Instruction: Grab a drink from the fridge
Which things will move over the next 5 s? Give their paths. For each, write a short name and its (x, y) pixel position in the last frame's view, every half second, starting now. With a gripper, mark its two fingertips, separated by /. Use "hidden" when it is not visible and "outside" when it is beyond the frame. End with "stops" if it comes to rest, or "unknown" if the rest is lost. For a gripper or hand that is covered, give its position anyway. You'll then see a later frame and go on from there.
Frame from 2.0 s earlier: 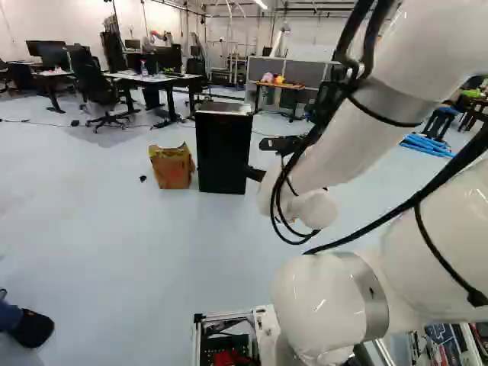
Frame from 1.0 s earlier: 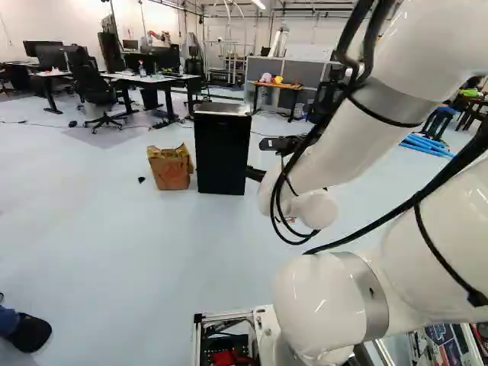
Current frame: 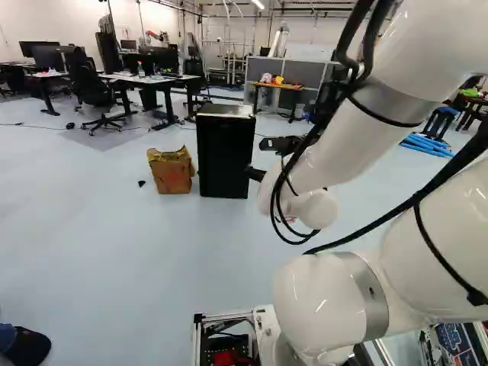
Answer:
black mini fridge door: (225, 157) (227, 159) (230, 161) (234, 163) (239, 166) (239, 169) (234, 172) (237, 176) (242, 179) (248, 182) (254, 186)

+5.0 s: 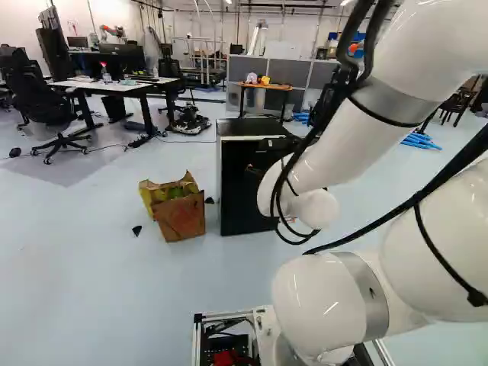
black mini fridge door: (254, 186) (261, 189) (268, 193) (273, 195) (277, 196) (281, 198) stops
robot's right gripper: (250, 165)/(283, 165) (250, 165)/(283, 165) (250, 165)/(283, 165) (250, 165)/(283, 165) (250, 165)/(283, 165) (250, 165)/(283, 165) (249, 166)/(282, 165) (248, 165)/(282, 165) (247, 164)/(279, 165) (243, 162)/(276, 164) (240, 160)/(272, 164)

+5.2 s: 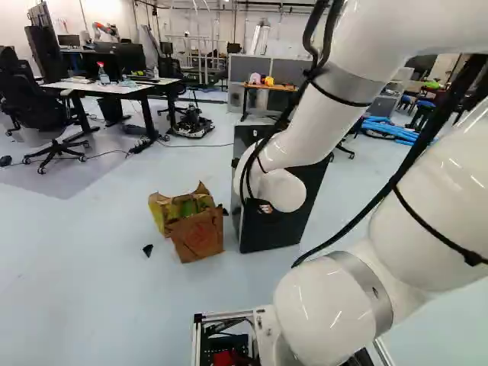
robot's right gripper: (239, 159)/(271, 163) (238, 158)/(269, 166) (235, 162)/(266, 172) (234, 162)/(264, 171) (236, 161)/(265, 171) (238, 161)/(267, 171) (240, 162)/(268, 171) (242, 163)/(269, 172) (242, 161)/(268, 171) stops

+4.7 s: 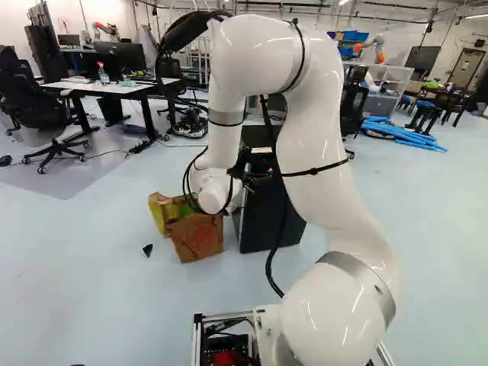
black mini fridge door: (281, 198) (281, 198) (281, 198) (281, 198) (281, 198) (282, 199) (283, 204) (284, 209) (286, 213) (286, 213) (288, 216)
robot's right gripper: (244, 159)/(270, 169) (246, 157)/(271, 168) (248, 156)/(273, 167) (250, 156)/(274, 167) (251, 155)/(275, 167) (253, 156)/(277, 169) (256, 163)/(281, 175) (260, 170)/(287, 182) (262, 172)/(289, 186) (266, 173)/(292, 189) (270, 175)/(296, 192)

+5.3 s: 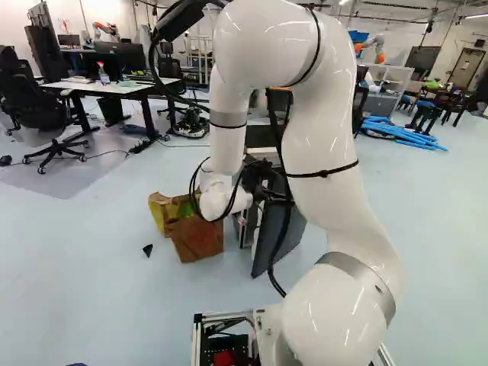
black mini fridge door: (289, 218) (291, 221) (294, 224) (298, 228) (303, 232) (310, 235) (319, 237) (328, 239) (337, 239) (344, 238) (351, 236)
robot's right gripper: (273, 176)/(299, 193) (279, 177)/(304, 197) (285, 181)/(309, 202) (292, 185)/(315, 209) (302, 190)/(321, 217) (312, 195)/(327, 225) (321, 198)/(331, 230) (330, 195)/(337, 226) (337, 191)/(342, 221) (345, 191)/(347, 220) (360, 189)/(357, 218)

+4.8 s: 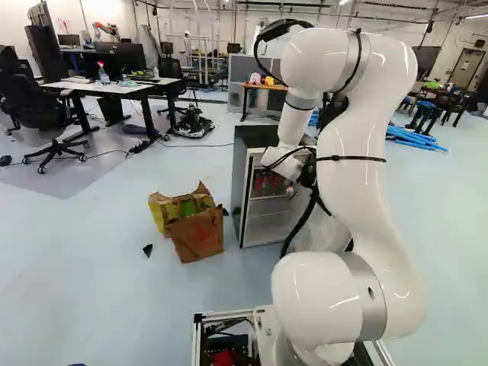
black mini fridge door: (348, 237) (355, 235) (359, 232) (362, 230) (364, 227) stops
robot's right gripper: (355, 189)/(353, 218) (366, 190)/(360, 218) (374, 192)/(364, 219) (384, 191)/(371, 217) (390, 188)/(374, 213) (392, 186)/(375, 209) (394, 184)/(382, 210) (395, 170)/(398, 200) (382, 160)/(399, 189) (361, 154)/(388, 178) (334, 158)/(364, 178)

